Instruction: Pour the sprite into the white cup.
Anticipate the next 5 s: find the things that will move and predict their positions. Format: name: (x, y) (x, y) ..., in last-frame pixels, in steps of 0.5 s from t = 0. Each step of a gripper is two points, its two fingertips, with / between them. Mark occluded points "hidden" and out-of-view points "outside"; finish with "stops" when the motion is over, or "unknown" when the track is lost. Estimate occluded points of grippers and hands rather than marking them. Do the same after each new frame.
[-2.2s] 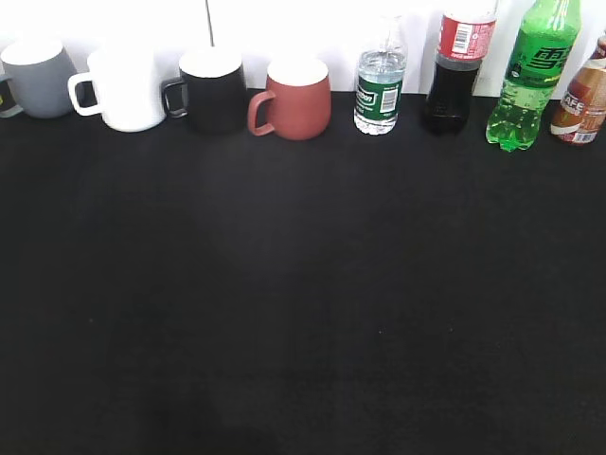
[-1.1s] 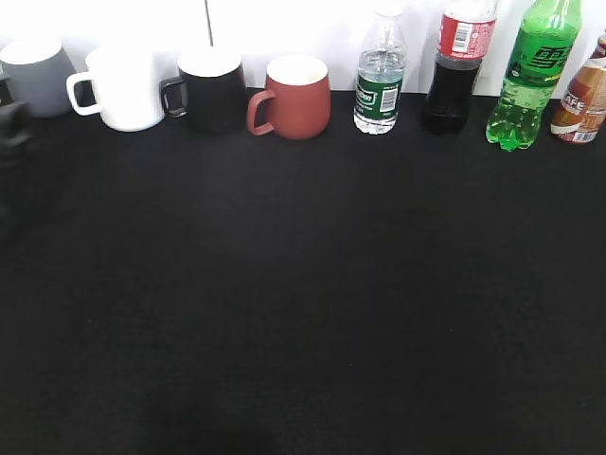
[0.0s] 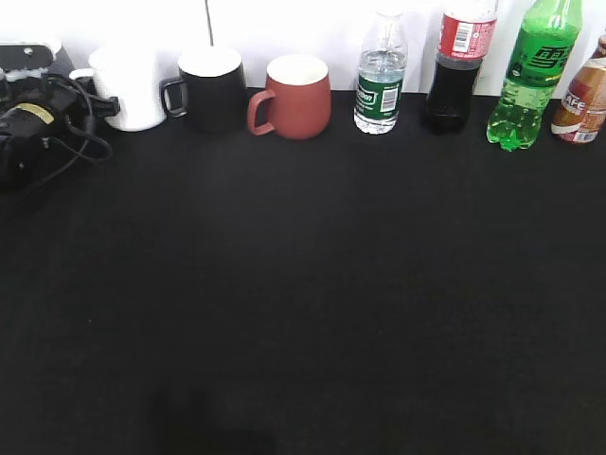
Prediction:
white cup: (124, 87) (104, 61) (103, 98) (102, 133) (103, 134) (107, 140) (123, 152) (155, 175) (211, 222) (211, 231) (212, 241)
green Sprite bottle: (535, 66) (535, 66) (535, 66) (535, 66) (536, 66) (536, 65) (533, 62) (496, 65) (354, 95) (340, 108) (337, 114)
robot's left gripper: (86, 84)/(93, 84) (39, 26)/(44, 26) (40, 80)/(47, 82) (48, 88)/(55, 90) (50, 89)/(56, 90) (57, 94)/(64, 96) (58, 96)/(64, 98) (134, 128)/(140, 131) (178, 159)/(183, 162) (175, 179)/(180, 182) (178, 182)/(183, 186)
robot's right gripper: outside outside outside (573, 122)/outside (511, 110)/(565, 112) (493, 97)/(540, 98) (507, 95)/(541, 93) (433, 126)/(472, 101) (392, 121)/(403, 77) (384, 98)/(385, 55) (382, 92)/(383, 50)

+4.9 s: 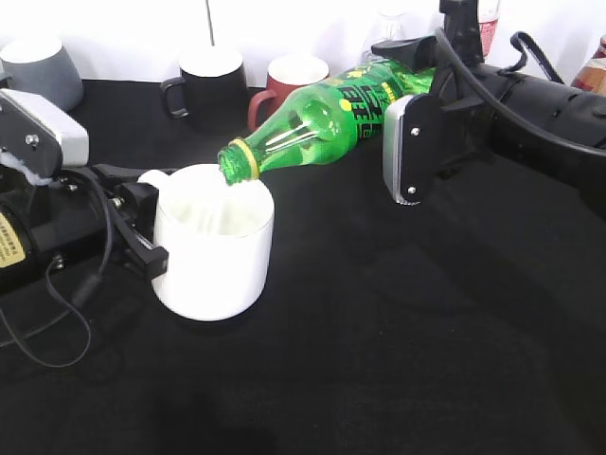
white cup: (211, 241) (213, 243) (213, 245) (212, 242) (211, 239) (180, 166) (121, 92) (114, 82) (118, 85) (126, 87) (128, 88)
green Sprite bottle: (337, 114) (338, 115) (337, 109) (337, 96) (337, 84) (412, 11) (490, 14) (505, 14) (506, 14) (521, 24) (527, 49)
robot's left gripper: (177, 182)/(182, 185) (180, 182)/(185, 186) (180, 183)/(185, 186) (180, 183)/(185, 187) (177, 180)/(182, 184) (170, 67)/(176, 69) (89, 44)/(95, 45) (61, 53)/(66, 53) (76, 68)/(80, 68) (76, 76)/(98, 76) (24, 67)/(53, 69)
robot's right gripper: (382, 93)/(383, 50) (383, 92)/(383, 50) (383, 88)/(383, 46) (383, 88)/(383, 46) (380, 88)/(386, 44) (398, 47)/(434, 34) (450, 47)/(487, 40) (463, 45)/(500, 41) (464, 44)/(500, 40) (464, 50)/(501, 47) (515, 62)/(548, 63)

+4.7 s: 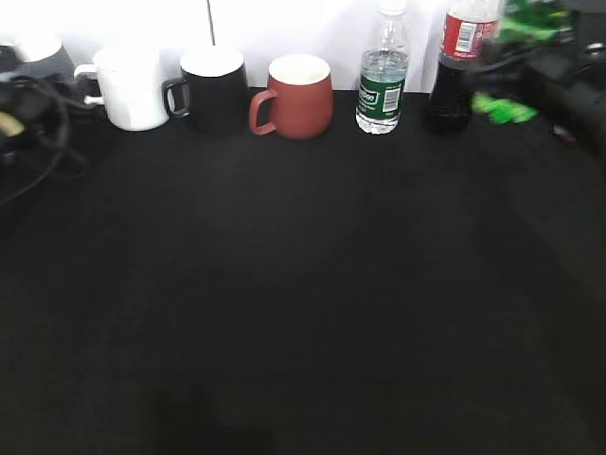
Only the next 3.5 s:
green Sprite bottle: (528, 27) (527, 60) (532, 63) stops
robot's left gripper: (60, 82)/(84, 82) (9, 40)/(40, 42) (10, 49)/(41, 52) outside/(3, 116) outside stops
robot's right gripper: (489, 51)/(525, 50) (496, 90)/(526, 91) (499, 90)/(542, 91) (528, 100)/(582, 100) outside outside stops

